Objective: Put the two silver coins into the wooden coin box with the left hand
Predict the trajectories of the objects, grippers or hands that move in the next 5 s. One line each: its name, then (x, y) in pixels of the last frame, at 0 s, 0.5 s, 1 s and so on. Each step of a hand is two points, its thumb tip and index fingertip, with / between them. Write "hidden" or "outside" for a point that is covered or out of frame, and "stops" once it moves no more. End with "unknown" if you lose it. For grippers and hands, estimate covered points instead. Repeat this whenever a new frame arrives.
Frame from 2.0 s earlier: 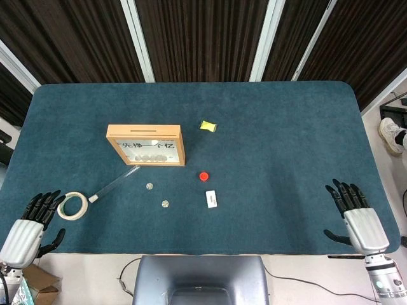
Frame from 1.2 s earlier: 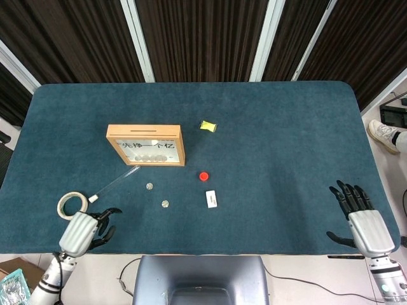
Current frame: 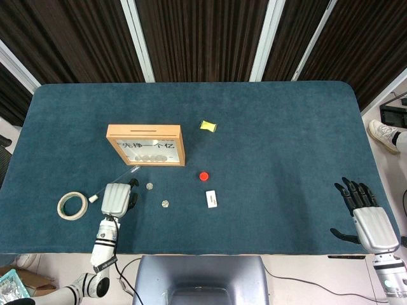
silver coin: (149, 186) (149, 186) (149, 186) (149, 186) (149, 186) (149, 186) (149, 186) (148, 187) (148, 187) (149, 187) (147, 177)
left robot hand: (136, 194)/(138, 185) (146, 194)/(148, 186) (148, 193)/(149, 184) (148, 192)/(149, 184) (148, 191)/(150, 184) (149, 191)/(150, 184) (149, 190)/(151, 184) (148, 189)/(148, 185) (148, 189)/(148, 186) (149, 189)/(149, 185) (147, 179)/(148, 175)

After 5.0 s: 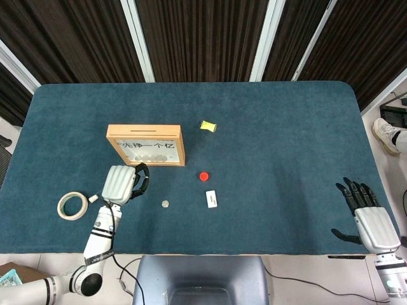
silver coin: (147, 177) (146, 141) (144, 125) (145, 128) (145, 129) (145, 130) (151, 144) (156, 155) stops
left robot hand: (147, 179)/(148, 175) (146, 143)/(146, 139) (145, 127)/(145, 123) (146, 129)/(146, 126) (146, 130)/(146, 127) (146, 131)/(146, 128) (145, 132)/(147, 128) (150, 139)/(154, 125) (147, 180)/(153, 161) (155, 218)/(160, 205) (160, 217)/(166, 203)
right robot hand: (332, 230)/(336, 184) (329, 230)/(333, 184) (332, 229)/(338, 182) (336, 229)/(342, 182) (337, 229)/(343, 182) (337, 228)/(344, 181) (337, 228)/(344, 181) (336, 229)/(342, 182) (331, 233)/(335, 186) stops

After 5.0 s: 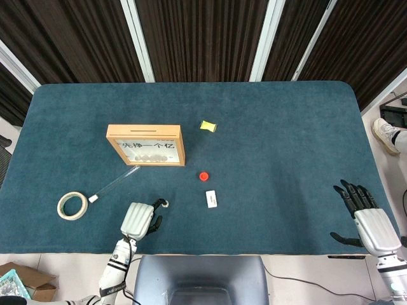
silver coin: (165, 204) (165, 204) (165, 204) (165, 204) (165, 204) (165, 204) (165, 203) (164, 204) (164, 204) (163, 204) (156, 196)
left robot hand: (160, 217)/(166, 203) (162, 213)/(166, 202) (164, 211)/(167, 202) (165, 210)/(167, 202) (163, 209)/(167, 201) (163, 208)/(166, 201) (163, 207)/(166, 202) (163, 206)/(165, 202) (163, 206)/(164, 202) (163, 206)/(163, 203) (156, 198)/(156, 194)
right robot hand: (331, 234)/(334, 186) (337, 232)/(344, 184) (344, 232)/(354, 183) (347, 233)/(357, 184) (346, 233)/(356, 184) (345, 233)/(355, 184) (345, 233)/(354, 184) (346, 234)/(355, 185) (345, 234)/(354, 185) (344, 233)/(353, 184) (343, 233)/(350, 185)

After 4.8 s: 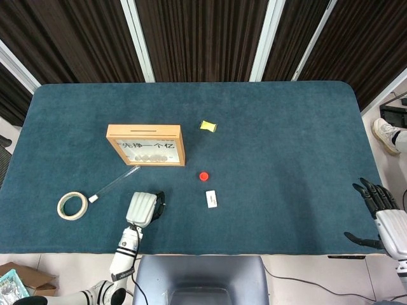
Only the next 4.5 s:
silver coin: (163, 204) (146, 184) (135, 151) (136, 130) (139, 126) (141, 126) (144, 130) (159, 150) (166, 157) (167, 158)
left robot hand: (163, 206)/(163, 202) (145, 186)/(145, 182) (135, 153)/(135, 149) (135, 131)/(135, 128) (139, 128)/(138, 124) (141, 128)/(140, 125) (143, 131)/(143, 128) (144, 132)/(146, 122) (133, 160)/(137, 133) (66, 223)/(65, 190)
right robot hand: (345, 233)/(353, 184) (339, 234)/(345, 185) (335, 233)/(339, 186) (334, 233)/(338, 186) (334, 234)/(337, 186) (335, 234)/(338, 187) (336, 234)/(341, 186) (336, 234)/(340, 186) (333, 236)/(335, 189) (324, 238)/(323, 193)

